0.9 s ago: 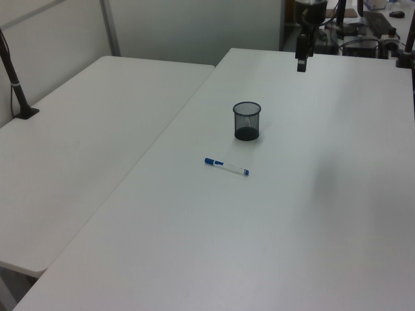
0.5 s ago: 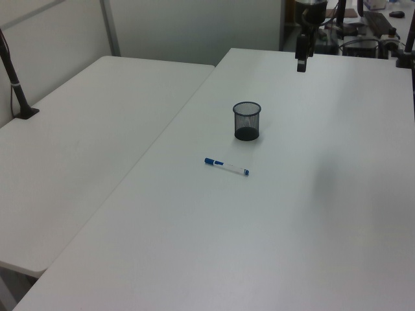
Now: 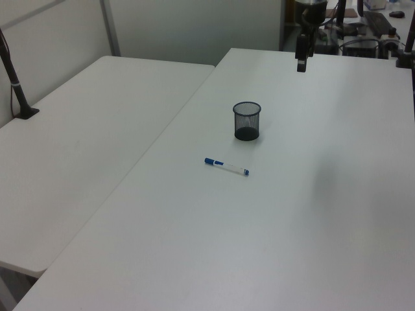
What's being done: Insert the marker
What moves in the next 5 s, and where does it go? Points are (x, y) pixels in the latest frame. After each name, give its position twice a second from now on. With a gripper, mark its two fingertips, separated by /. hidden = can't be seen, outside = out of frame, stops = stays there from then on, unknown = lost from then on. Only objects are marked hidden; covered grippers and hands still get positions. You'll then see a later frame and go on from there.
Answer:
blue and white marker: (226, 167) (226, 167) (226, 167) (226, 167) (226, 167) (226, 167) (227, 165) (228, 164) (221, 153) (224, 106) (235, 92)
gripper: (309, 57)/(301, 71) (303, 60)/(295, 74) (282, 77)/(275, 92) (258, 98)/(247, 112) (246, 124)/(234, 137) (235, 151)/(225, 162) (228, 157)/(221, 165) (225, 160)/(221, 165) (220, 153)/(217, 156) (216, 100)/(212, 103) (236, 88)/(233, 90)

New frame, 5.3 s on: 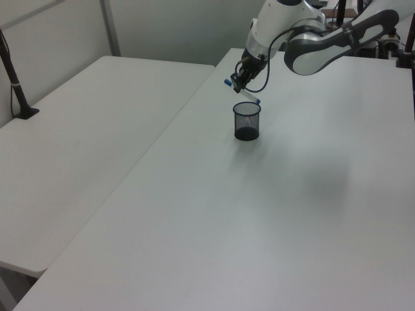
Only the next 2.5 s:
blue and white marker: (243, 92) (241, 98) (242, 110) (244, 115) stops
gripper: (240, 88)/(237, 90) (240, 93)/(236, 95) (238, 97)/(233, 99) (241, 90)/(227, 97) (253, 86)/(234, 99) (284, 69)/(273, 85)

